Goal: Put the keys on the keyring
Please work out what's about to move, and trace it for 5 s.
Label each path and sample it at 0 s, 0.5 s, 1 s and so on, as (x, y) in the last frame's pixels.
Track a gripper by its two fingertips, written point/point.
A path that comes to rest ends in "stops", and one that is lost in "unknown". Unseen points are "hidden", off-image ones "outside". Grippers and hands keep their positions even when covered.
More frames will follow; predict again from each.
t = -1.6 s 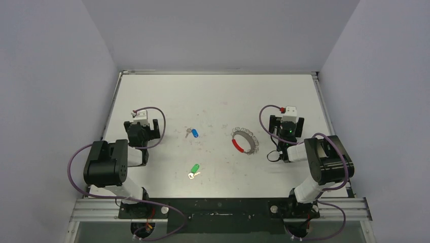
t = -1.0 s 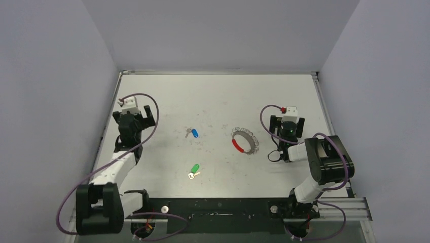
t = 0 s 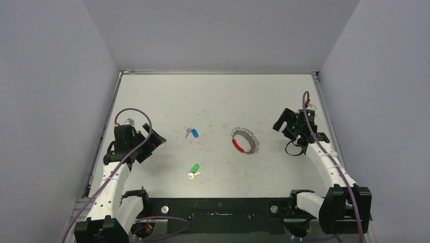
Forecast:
large metal keyring with red grip: (245, 141) (245, 141) (245, 141) (242, 143) (234, 148) (228, 152) (225, 154) (221, 156) (222, 156) (225, 155) (226, 154)
robot's left gripper: (151, 153)/(165, 140) (167, 143)/(180, 133) (181, 137)/(200, 132) (171, 137)/(186, 128) (185, 145)/(198, 136) (212, 144)/(224, 141) (207, 144)/(219, 141) (203, 144)/(214, 142) (202, 157)/(211, 155) (218, 163)/(225, 162) (210, 163)/(216, 161)
robot's right gripper: (274, 126)/(292, 135) (237, 140)/(257, 137) (228, 147)/(244, 142) (212, 158)/(225, 152) (218, 145)/(233, 142) (233, 154)/(246, 155) (225, 148)/(233, 148) (228, 158)/(238, 157) (234, 166)/(245, 165) (232, 162)/(243, 160) (235, 161)/(247, 158)

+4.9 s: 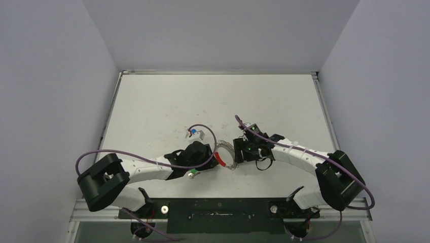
robot's left gripper: (211, 163)/(218, 162) (202, 162)/(209, 160) (200, 165)/(207, 163) (206, 165)/(212, 163) (208, 163)/(215, 162) (207, 164)/(214, 163) (207, 164)/(214, 163) (206, 162)/(214, 161) (200, 161)/(207, 159) (194, 161)/(201, 159) (200, 164)/(207, 163)
robot's right gripper: (236, 161)/(247, 158) (227, 150)/(237, 148) (240, 155)/(245, 153) (244, 162)/(249, 160) (237, 171)/(243, 167) (236, 161)/(239, 159) (240, 156)/(248, 152) (234, 157)/(248, 152) (222, 149)/(231, 146) (220, 152)/(228, 149) (218, 156)/(226, 154)

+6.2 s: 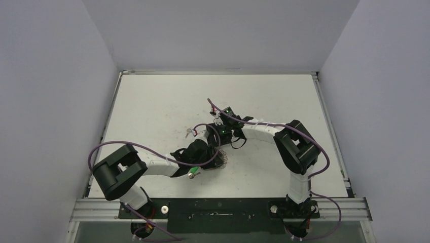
robot's left gripper: (218, 163)/(222, 162) (207, 159)/(215, 157) (189, 161)/(201, 158) (180, 162)/(193, 157) (184, 165)/(195, 161) (189, 165)/(198, 160) (194, 165)/(203, 161) (196, 166)/(205, 161) (197, 166)/(206, 161) (199, 166)/(209, 161) (202, 165)/(211, 162)
robot's right gripper: (207, 148)/(216, 146) (227, 134)/(242, 128) (238, 139)/(257, 133) (227, 172)/(241, 168) (226, 161)/(232, 159) (228, 156)/(235, 153) (225, 163)/(229, 160) (224, 164)/(229, 161) (222, 163)/(228, 159) (227, 158)/(228, 157) (224, 157)/(227, 155)

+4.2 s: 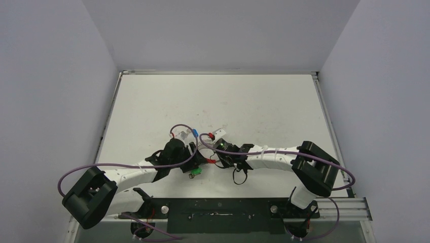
large metal keyring with red grip: (210, 152) (210, 152) (210, 152) (211, 152) (211, 152) (211, 152) (211, 152) (213, 154) (216, 158) (217, 162) (215, 168)
robot's left gripper: (198, 166)/(207, 161) (201, 165)/(211, 161) (200, 165)/(209, 161) (188, 164)/(197, 160) (184, 166)/(193, 162) (183, 166)/(193, 162) (181, 167)/(190, 163) (180, 165)/(190, 162) (188, 151)/(198, 153) (201, 145)/(208, 151) (212, 159)/(214, 168)
robot's right gripper: (224, 160)/(227, 158) (226, 155)/(227, 155) (221, 160)/(227, 156) (216, 162)/(221, 158) (220, 162)/(224, 158) (220, 161)/(223, 158) (222, 159)/(223, 158) (222, 154)/(223, 152) (220, 154)/(221, 153) (219, 157)/(219, 155) (218, 161)/(218, 159)

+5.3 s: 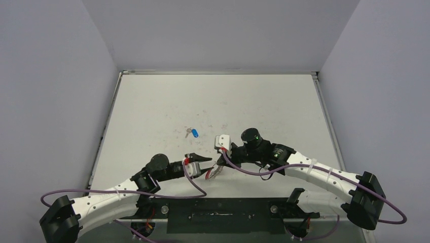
robot's left gripper: (212, 159)/(214, 166) (214, 161)/(215, 165) (217, 161)/(217, 164) (215, 159)/(215, 161) (214, 155)/(214, 157) (211, 159)/(211, 160) (212, 161)/(212, 163) (214, 162)/(214, 163) (211, 160)/(212, 165) (208, 162)/(210, 169) (214, 160)/(215, 163)
robot's right gripper: (217, 163)/(217, 161) (217, 165)/(217, 163) (217, 165)/(217, 163) (218, 165)/(220, 150) (220, 161)/(223, 147) (219, 165)/(220, 155) (214, 164)/(215, 157) (214, 163)/(214, 161) stops

